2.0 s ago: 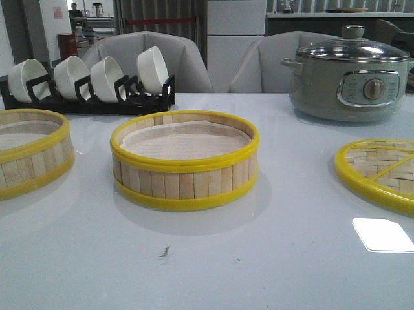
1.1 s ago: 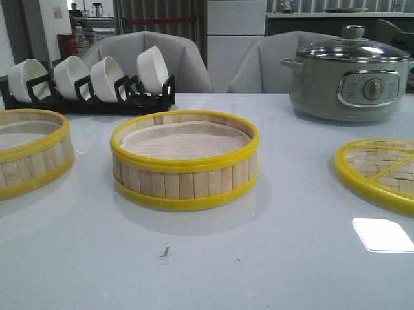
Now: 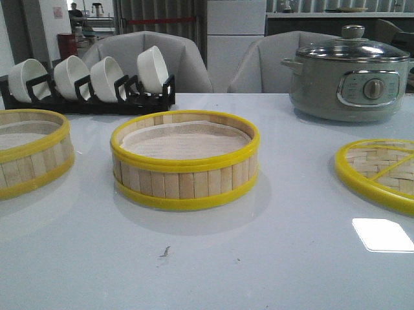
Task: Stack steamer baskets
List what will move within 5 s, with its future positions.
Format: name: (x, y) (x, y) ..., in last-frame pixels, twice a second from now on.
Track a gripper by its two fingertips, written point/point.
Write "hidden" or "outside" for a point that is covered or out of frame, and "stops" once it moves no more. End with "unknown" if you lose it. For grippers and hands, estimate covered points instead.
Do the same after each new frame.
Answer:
robot's left gripper: outside outside outside outside outside outside outside outside outside outside (38, 115)/(67, 116)

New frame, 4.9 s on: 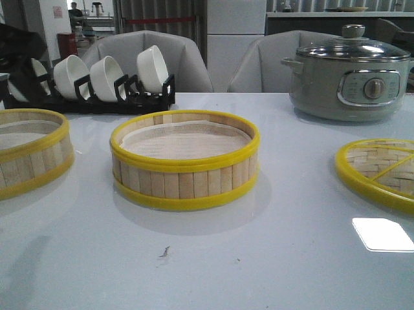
bamboo steamer basket with yellow rims: (1, 154) (1, 154) (1, 154) (1, 154) (1, 154) (1, 154) (1, 154) (4, 153) (5, 120) (61, 89) (159, 67)
robot's left gripper: (22, 121)/(52, 123) (61, 135)/(88, 137) (70, 149)/(95, 153) (71, 148)/(95, 151) (67, 129)/(91, 134) (66, 145)/(90, 151) (68, 154)/(87, 158) (73, 156)/(81, 158) (62, 141)/(70, 143) (81, 59)/(90, 61) (211, 57)/(220, 61)

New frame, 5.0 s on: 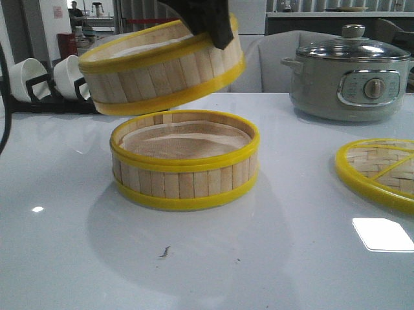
bamboo steamer basket with yellow rims: (162, 66) (177, 110) (179, 110) (181, 115) (183, 119) (184, 121) stops
robot's left gripper: (214, 59)/(223, 62) (235, 109)/(244, 113) (240, 110)/(250, 114) (246, 116)/(255, 119) (252, 131)/(261, 135) (253, 134)/(263, 138) (255, 104)/(280, 113) outside outside outside outside

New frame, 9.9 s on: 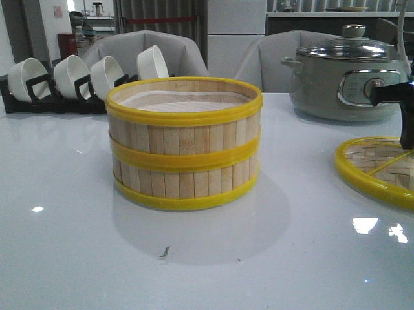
woven steamer lid with yellow rim: (413, 172) (413, 172) (413, 172) (396, 93) (261, 26) (208, 69) (186, 89) (183, 87) (182, 87) stops
robot's right gripper: outside outside outside outside outside (207, 36)/(223, 36) (203, 47)/(218, 47) (196, 45)/(211, 46) (195, 46)/(210, 46) stops

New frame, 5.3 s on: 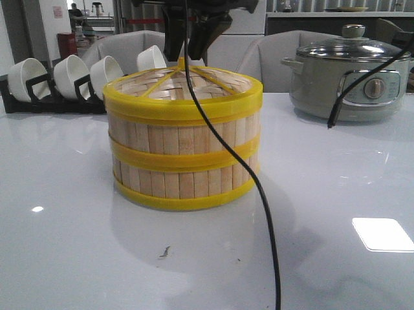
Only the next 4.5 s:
robot's right gripper: (194, 42)/(214, 42) outside outside outside outside stops

